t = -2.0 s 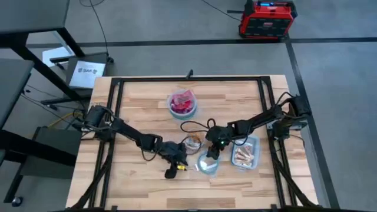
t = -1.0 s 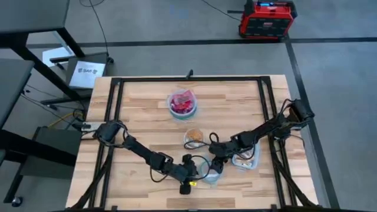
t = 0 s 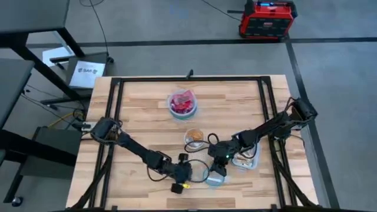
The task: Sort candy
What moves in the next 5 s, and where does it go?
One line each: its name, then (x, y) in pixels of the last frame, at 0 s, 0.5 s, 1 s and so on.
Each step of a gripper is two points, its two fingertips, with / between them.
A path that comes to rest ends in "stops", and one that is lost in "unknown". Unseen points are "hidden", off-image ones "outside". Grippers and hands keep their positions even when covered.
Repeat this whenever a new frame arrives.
round clear lid with teal rim: (215, 175) (200, 146) (196, 134) (194, 135) stops
left gripper: (191, 175)/(189, 181) (172, 161)/(168, 168) (168, 150)/(166, 155) (169, 146)/(168, 152) (174, 138)/(174, 145) (188, 132)/(188, 138) (195, 135)/(195, 140) (195, 135)/(195, 141) (193, 132)/(192, 138) (184, 125)/(184, 130) (189, 125)/(189, 131)
right gripper: (210, 170)/(211, 171) (197, 140)/(198, 141) (193, 126)/(194, 127) (191, 128)/(192, 130) (190, 125)/(191, 126) (191, 124)/(193, 125) (193, 121)/(195, 123) (197, 113)/(199, 117) (204, 109)/(204, 115) (209, 132)/(207, 139) (208, 138)/(206, 145)

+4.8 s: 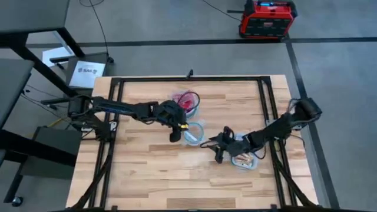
round clear lid with teal rim: (193, 133) (192, 134) (192, 134) (190, 135) (189, 136) (187, 138) (186, 140) (186, 140) (186, 139) (189, 136) (189, 135)
small round container of orange candy: (193, 135) (192, 135) (191, 135) (190, 136) (189, 137) (187, 139) (186, 140) (186, 140) (186, 140) (189, 137) (189, 136)
left gripper: (188, 124)/(188, 130) (190, 127)/(190, 133) (193, 130)/(192, 136) (195, 132)/(194, 138) (198, 131)/(197, 137) (201, 130)/(200, 136) (200, 128)/(199, 135) (182, 129)/(181, 135) (169, 139)/(169, 145) (179, 139)/(178, 144) (180, 134)/(179, 140)
right gripper: (209, 139)/(207, 146) (206, 137)/(205, 145) (204, 136)/(203, 143) (203, 134)/(202, 142) (202, 134)/(202, 142) stops

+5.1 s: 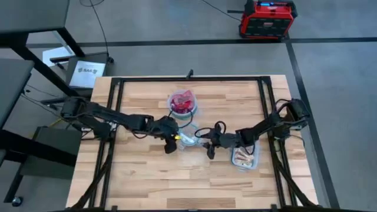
round clear lid with teal rim: (189, 135) (189, 135) (191, 131) (192, 129) (192, 129) (192, 127) (190, 124) stops
small round container of orange candy: (189, 136) (189, 136) (191, 133) (192, 130) (192, 130) (192, 128) (190, 126) stops
left gripper: (180, 133)/(179, 139) (178, 146)/(178, 154) (183, 136)/(185, 143) (181, 139)/(181, 146) (179, 140)/(178, 146) (181, 131)/(180, 137) (179, 130)/(179, 136) (167, 123)/(168, 129) (164, 120)/(165, 126) (168, 119)/(169, 125) (180, 120)/(180, 126)
right gripper: (200, 136)/(199, 144) (200, 136)/(199, 144) (199, 136)/(198, 143) (199, 137)/(197, 144) (199, 148)/(199, 156) (194, 140)/(194, 149) (191, 138)/(192, 147) (182, 122)/(183, 130) (182, 123)/(182, 131) (195, 121)/(195, 129) (205, 121)/(205, 129)

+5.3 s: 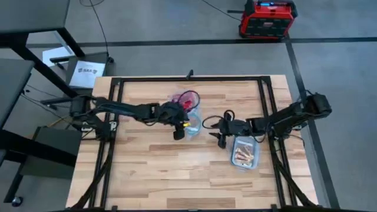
round clear lid with teal rim: (191, 124) (193, 122) (194, 121) (193, 122) (190, 122) (190, 126) (192, 132) (193, 135) (197, 136) (200, 137) (200, 137)
small round container of orange candy: (191, 125) (193, 124) (194, 123) (193, 123) (190, 124) (190, 127) (192, 133) (193, 136) (197, 137) (200, 138) (200, 138)
left gripper: (189, 119)/(189, 125) (195, 118)/(195, 124) (198, 117)/(198, 123) (193, 118)/(193, 125) (180, 116)/(181, 122) (173, 114)/(175, 120) (177, 124)/(177, 129) (178, 131)/(178, 136) (179, 132)/(180, 138) (181, 131)/(181, 137) (188, 135)/(189, 141)
right gripper: (210, 126)/(209, 133) (205, 124)/(204, 131) (205, 124)/(204, 131) (205, 122)/(204, 130) (196, 116)/(195, 124) (187, 121)/(186, 128) (186, 130)/(187, 137) (187, 132)/(188, 139) (189, 133)/(190, 140) (194, 131)/(195, 138) (205, 135)/(205, 142)

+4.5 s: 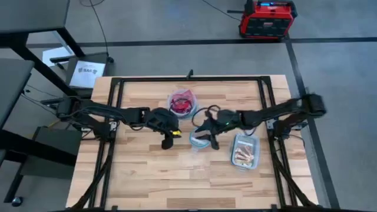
round clear lid with teal rim: (200, 137) (200, 137) (199, 136) (200, 136) (201, 136) (200, 136) (200, 137) (196, 136) (194, 136) stops
small round container of orange candy: (200, 138) (200, 138) (199, 137) (200, 137) (201, 137) (200, 137) (200, 138) (196, 137) (194, 137) stops
left gripper: (181, 131)/(181, 137) (188, 135)/(189, 141) (197, 136)/(196, 142) (206, 133)/(205, 139) (209, 135)/(208, 141) (210, 135)/(208, 141) (209, 137)/(207, 143) (208, 138)/(206, 144) (206, 137)/(204, 144) (198, 134)/(196, 140) (190, 131)/(188, 137)
right gripper: (194, 131)/(195, 138) (205, 135)/(205, 142) (213, 138)/(213, 145) (213, 140)/(212, 146) (213, 142)/(212, 148) (213, 141)/(212, 147) (210, 139)/(209, 145) (209, 138)/(208, 145) (207, 137)/(206, 145) (204, 138)/(203, 146) (200, 138)/(200, 148)

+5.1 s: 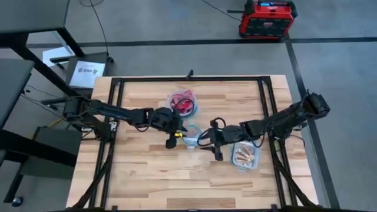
round clear lid with teal rim: (191, 135) (195, 136) (190, 128) (188, 129) (187, 131) (187, 132) (186, 133) (186, 134) (188, 134) (190, 134) (201, 138)
left gripper: (188, 131)/(186, 136) (190, 141)/(188, 146) (184, 132)/(184, 138) (179, 131)/(179, 137) (174, 131)/(174, 137) (174, 130)/(173, 136) (175, 130)/(174, 136) (175, 129)/(175, 135) (175, 132)/(175, 138) stops
right gripper: (200, 138)/(200, 148) (197, 131)/(197, 140) (196, 129)/(196, 137) (196, 126)/(195, 133) (196, 123)/(194, 130) (195, 124)/(195, 130) (195, 127)/(195, 131) (194, 130)/(195, 132) (197, 130)/(198, 132) (199, 131)/(200, 132) (209, 132)/(211, 134)

